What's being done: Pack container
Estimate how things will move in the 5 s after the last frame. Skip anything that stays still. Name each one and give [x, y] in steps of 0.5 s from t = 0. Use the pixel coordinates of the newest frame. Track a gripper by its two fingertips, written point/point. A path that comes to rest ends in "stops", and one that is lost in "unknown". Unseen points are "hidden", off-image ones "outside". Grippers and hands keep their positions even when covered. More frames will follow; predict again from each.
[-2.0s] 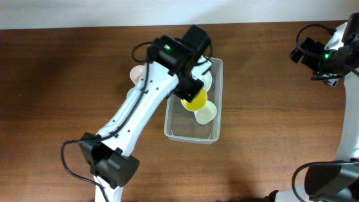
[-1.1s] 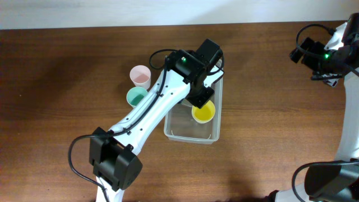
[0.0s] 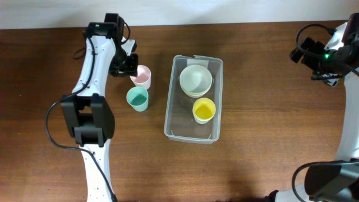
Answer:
pink cup: [141, 77] [142, 64] [143, 50] [158, 63] [173, 90] [179, 103] [184, 108] stops
robot's left gripper: [127, 76]/[137, 76] [134, 75]/[134, 75] [127, 48]/[127, 48] [148, 58]/[148, 58] [167, 89]/[167, 89] [171, 97]/[171, 97] [173, 104]/[175, 105] [172, 97]/[177, 100] [148, 59]/[158, 62] [113, 58]/[127, 57] [117, 74]/[131, 74]

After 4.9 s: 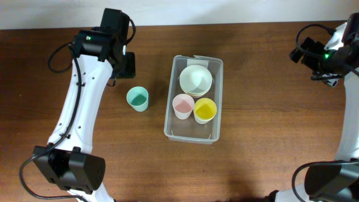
teal cup: [137, 99] [137, 99] [137, 99] [137, 99] [157, 86] [182, 86] [185, 102] stops
robot's left gripper: [113, 73]/[127, 72] [121, 79]/[134, 80] [118, 93]/[130, 93] [129, 98]/[130, 98] [130, 83]/[130, 83] [174, 83]/[174, 83] [172, 89]/[178, 92] [132, 63]/[158, 71] [74, 68]/[110, 64] stops
robot's right gripper: [290, 55]/[314, 71] [290, 55]/[314, 71] [290, 55]/[314, 71] [290, 55]/[314, 71] [290, 55]/[314, 71] [290, 55]/[314, 71] [290, 55]/[314, 71] [290, 55]/[314, 71] [290, 55]/[314, 71] [288, 54]/[312, 70] [282, 48]/[317, 57]

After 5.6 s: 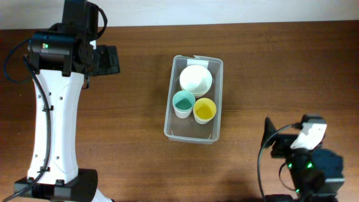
robot's left gripper: [74, 68]/[110, 64] [74, 68]/[110, 64] [74, 68]/[110, 64] [74, 68]/[110, 64] [65, 52]/[103, 46] [57, 95]/[94, 88] [74, 133]/[106, 127] [87, 137]/[117, 133] stops
robot's right gripper: [267, 118]/[299, 119] [255, 133]/[284, 134] [253, 135]/[281, 136] stops

